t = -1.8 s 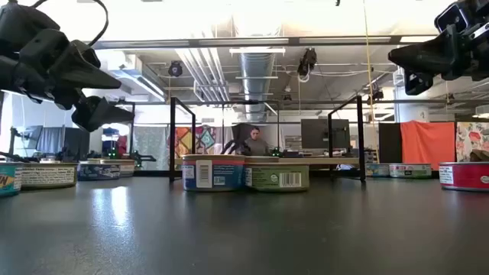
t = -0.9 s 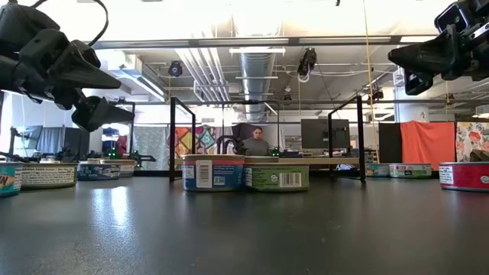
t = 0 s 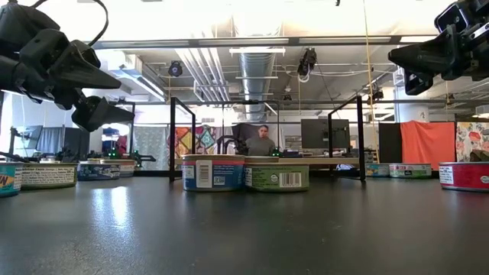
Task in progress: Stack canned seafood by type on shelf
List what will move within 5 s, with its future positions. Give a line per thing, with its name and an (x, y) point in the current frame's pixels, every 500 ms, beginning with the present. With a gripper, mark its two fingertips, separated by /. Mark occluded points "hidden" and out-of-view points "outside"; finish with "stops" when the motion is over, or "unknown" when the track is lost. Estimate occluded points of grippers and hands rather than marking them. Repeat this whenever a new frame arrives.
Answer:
green albacore tuna can: (277, 177) (277, 177) (277, 177) (277, 177) (277, 177) (277, 177) (277, 177) (277, 177) (275, 177) (268, 177) (264, 178)
left gripper: (120, 84)/(134, 116) (120, 84)/(134, 116) (120, 84)/(134, 116) (120, 84)/(134, 116) (120, 84)/(134, 116) (120, 84)/(134, 116) (120, 84)/(134, 116) (108, 39)/(136, 78) (107, 10)/(141, 52) (146, 32)/(159, 66) (182, 36)/(184, 68)
right gripper: (389, 56)/(408, 92) (392, 53)/(408, 95) (390, 57)/(403, 100) (367, 90)/(376, 113) (344, 122)/(349, 126) (319, 163)/(325, 155) (314, 153)/(310, 151) (318, 155)/(306, 153) (324, 162)/(303, 159) (330, 179)/(302, 171) (319, 172)/(297, 162)

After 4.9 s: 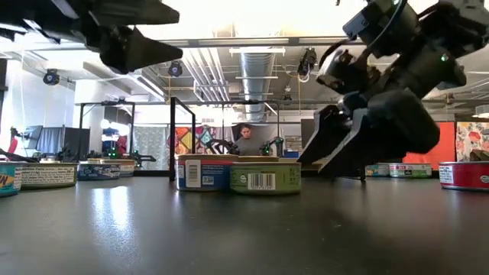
green albacore tuna can: (265, 178) (258, 179) (250, 180) (241, 180) stops
left gripper: (178, 16)/(182, 53) (200, 114)/(195, 127) (220, 193)/(207, 186) (224, 196)/(210, 189) (197, 197)/(189, 191) (191, 196)/(184, 191) (182, 197)/(175, 192) (171, 200)/(165, 194) (169, 202)/(163, 195) (182, 201)/(175, 195) (194, 201)/(187, 195)
right gripper: (322, 173)/(299, 162) (307, 172)/(292, 163) (307, 172)/(288, 166) (347, 178)/(293, 177) (308, 186)/(281, 173) (330, 194)/(289, 177) (348, 195)/(302, 182) (365, 193)/(317, 187) (359, 184)/(318, 184) (320, 166)/(298, 168) (280, 148)/(278, 152)

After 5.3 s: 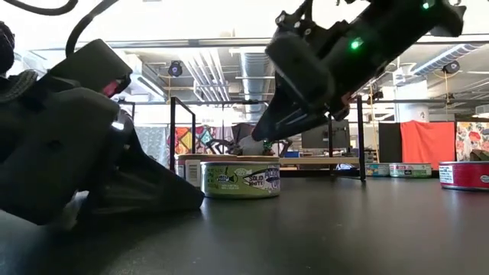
green albacore tuna can: (240, 180) (251, 180) (254, 180) (254, 180) (271, 180) (279, 180) (281, 182) (286, 185) (292, 184) (299, 184) (302, 183)
blue can with red stripe: (207, 173) (207, 173) (207, 173) (207, 173) (219, 173) (224, 173) (230, 173) (237, 173) stops
left gripper: (202, 201)/(194, 195) (214, 191)/(206, 187) (199, 186)/(190, 183) (212, 187)/(203, 184) (228, 176)/(219, 173) (231, 180)/(222, 177) (237, 189)/(227, 185) (242, 189)/(232, 185) (246, 189)/(235, 185) (252, 190)/(241, 186) (255, 190)/(244, 187)
right gripper: (256, 137)/(267, 143) (284, 141)/(283, 140) (314, 182)/(306, 169) (291, 167)/(285, 161) (296, 159)/(282, 156) (327, 165)/(308, 158) (338, 187)/(313, 173) (347, 187)/(317, 172) (324, 199)/(320, 179) (319, 204)/(323, 182) (322, 203)/(324, 180)

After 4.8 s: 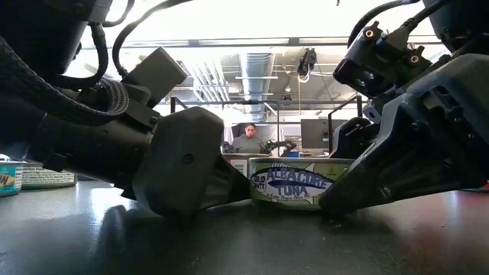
green albacore tuna can: (302, 184) (303, 181) (306, 174) (305, 146) (274, 109) (255, 132) (257, 148) (266, 148) (264, 146) stops
left gripper: (254, 190)/(243, 186) (257, 191)/(246, 187) (248, 190)/(237, 185) (194, 186)/(185, 174) (154, 188)/(151, 165) (149, 180)/(143, 175) (165, 172)/(159, 168) (183, 152)/(177, 149) (235, 124)/(228, 123) (277, 105)/(270, 104) (281, 119)/(273, 118)
right gripper: (322, 204)/(324, 182) (322, 201)/(323, 178) (325, 192)/(323, 171) (327, 159)/(319, 141) (282, 117)/(282, 106) (263, 138)/(261, 131) (267, 154)/(263, 148) (275, 155)/(271, 149) (274, 153)/(270, 147) stops

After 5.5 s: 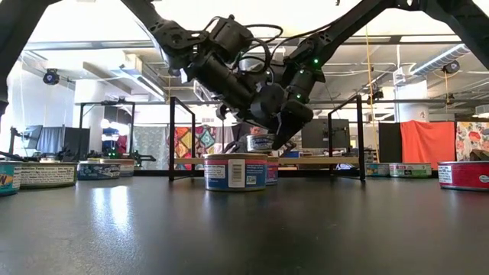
green albacore tuna can: (263, 143) (266, 146) (269, 149) (272, 150) stops
left gripper: (285, 133)/(277, 131) (288, 137)/(280, 135) (292, 141)/(283, 139) (294, 142)/(285, 141) (294, 141)/(285, 140) (290, 139)/(282, 138) (290, 134)/(282, 133) (287, 137)/(279, 136) (285, 139)/(277, 138) (267, 112)/(260, 115) (237, 91)/(229, 93)
right gripper: (274, 149)/(270, 144) (277, 152)/(273, 146) (281, 155)/(277, 149) (285, 156)/(280, 150) (290, 156)/(284, 150) (293, 154)/(287, 150) (287, 152)/(282, 148) (294, 152)/(287, 148) (301, 144)/(293, 147) (290, 137)/(288, 134) (274, 135)/(273, 133)

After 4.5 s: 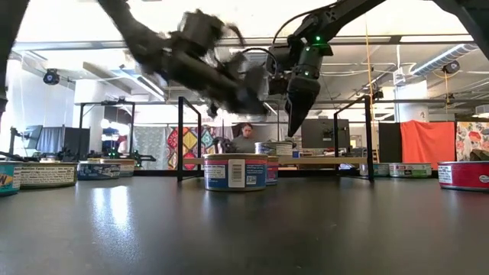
green albacore tuna can: (274, 150) (274, 150) (276, 150) (283, 150) (292, 150) (286, 150) (273, 149) (273, 149) (278, 150) (280, 150) (272, 150)
left gripper: (267, 112)/(260, 115) (237, 91)/(229, 93) (213, 83)/(205, 85) (203, 92)/(197, 94) (201, 96)/(194, 97) (199, 99)/(192, 100) (198, 98)/(191, 99) (196, 96)/(189, 97) (194, 95)/(187, 96) (192, 95)/(185, 97) (191, 97)/(184, 98)
right gripper: (290, 137)/(288, 134) (274, 135)/(273, 133) (270, 137)/(270, 135) (281, 141)/(281, 138) (287, 141)/(286, 138) (282, 144)/(282, 141) (262, 142)/(263, 139) (282, 142)/(281, 138) (285, 140)/(284, 138) (282, 142)/(281, 139) (275, 145)/(274, 141)

